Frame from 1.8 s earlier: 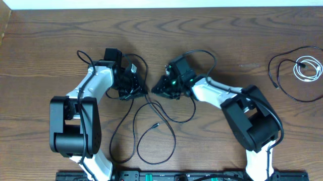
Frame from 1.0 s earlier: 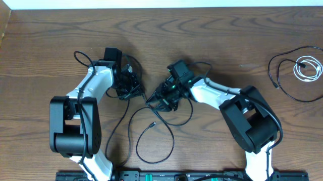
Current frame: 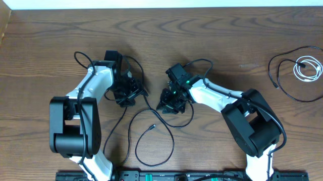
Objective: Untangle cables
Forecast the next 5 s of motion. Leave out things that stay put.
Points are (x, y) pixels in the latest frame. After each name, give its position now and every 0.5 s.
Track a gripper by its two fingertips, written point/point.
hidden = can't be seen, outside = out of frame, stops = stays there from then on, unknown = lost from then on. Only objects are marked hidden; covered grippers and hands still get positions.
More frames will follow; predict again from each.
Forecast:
long black cable: (141, 118) (141, 118) (141, 118) (141, 118) (141, 118) (141, 117) (142, 114) (144, 108) (145, 93) (145, 73) (156, 66)
robot's left gripper: (135, 103)/(147, 95) (138, 104)/(150, 97) (138, 106)/(150, 98) (142, 114)/(154, 105) (144, 112)/(154, 102) (144, 113)/(153, 103) (144, 102)/(149, 97) (147, 96)/(147, 96) (146, 80)/(147, 80) (140, 50)/(141, 50) (152, 48)/(153, 48)
robot's right gripper: (158, 109)/(163, 112) (164, 101)/(172, 104) (176, 91)/(186, 94) (181, 90)/(198, 93) (188, 90)/(210, 92) (188, 89)/(210, 91) (189, 89)/(211, 91) (189, 89)/(211, 91) (189, 89)/(211, 91) (188, 91)/(210, 94) (195, 83)/(215, 85)

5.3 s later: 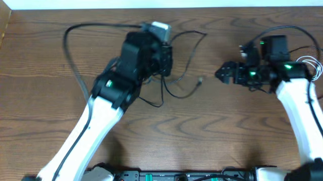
long black cable: (171, 73) (212, 53) (220, 52) (208, 87) (203, 91) (202, 91) (199, 91) (199, 90) (199, 90) (201, 90) (203, 88)
robot's left gripper: (172, 48)/(173, 48) (216, 16)/(217, 16) (225, 28)/(226, 28) (205, 73)/(206, 73) (196, 87)/(198, 88) (185, 85)/(202, 91) (155, 63)/(174, 64) (131, 64)/(150, 61) (129, 64)/(151, 61) stops
robot's right gripper: (218, 73)/(239, 78) (228, 77)/(249, 83) (233, 79)/(254, 86) (233, 81)/(254, 88) (230, 83)/(251, 90) (223, 87)/(244, 93) (204, 85)/(224, 86) (182, 81)/(204, 78) (179, 87)/(200, 81) (186, 94)/(198, 90) (198, 92)/(198, 92)

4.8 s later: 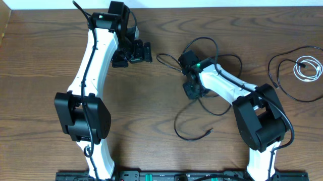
long black cable: (202, 90) (203, 84) (223, 65) (257, 62) (268, 74) (266, 81) (264, 88) (262, 90) stops
robot's right gripper: (197, 93)/(197, 93) (195, 76)/(195, 76) (220, 22)/(220, 22) (273, 23)/(273, 23) (296, 59)/(296, 59) (288, 82)/(288, 82) (270, 92)/(275, 94) (273, 73)/(292, 78) (263, 68)/(283, 73) (240, 74)/(260, 79) (256, 83)/(281, 89)

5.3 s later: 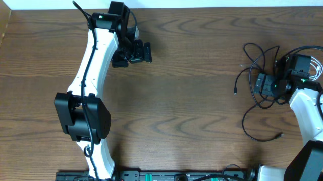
robot's right gripper: (257, 84)/(282, 90) (257, 84)/(282, 90) (257, 84)/(282, 90) (257, 84)/(282, 90) (259, 82)/(284, 88) (273, 70)/(303, 78) (263, 76)/(300, 76) (259, 123)/(296, 120) (256, 135)/(291, 132) (259, 141)/(295, 138) (257, 127)/(293, 124)

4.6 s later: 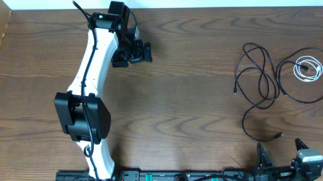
robot's left gripper: (129, 64)/(151, 61) (129, 64)/(151, 61) (129, 64)/(151, 61) (129, 64)/(151, 61) (129, 64)/(151, 61) (129, 64)/(151, 61) (129, 64)/(151, 61) (129, 64)/(151, 61) (129, 64)/(152, 61) (121, 53)/(147, 50) (102, 61)/(133, 62)
robot's right gripper: (259, 142)/(295, 139) (258, 120)/(294, 116) (262, 102)/(300, 98) (249, 96)/(283, 92) (237, 100)/(265, 97) (235, 102)/(263, 100) stops

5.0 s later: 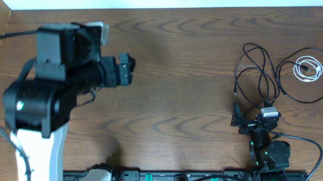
robot's left gripper: (102, 61)/(133, 62) (108, 71)/(136, 72) (116, 78)/(140, 79) (120, 87)/(142, 90) (116, 102)/(138, 103) (108, 110)/(129, 109) (95, 108)/(118, 105) (94, 102)/(120, 102) stops

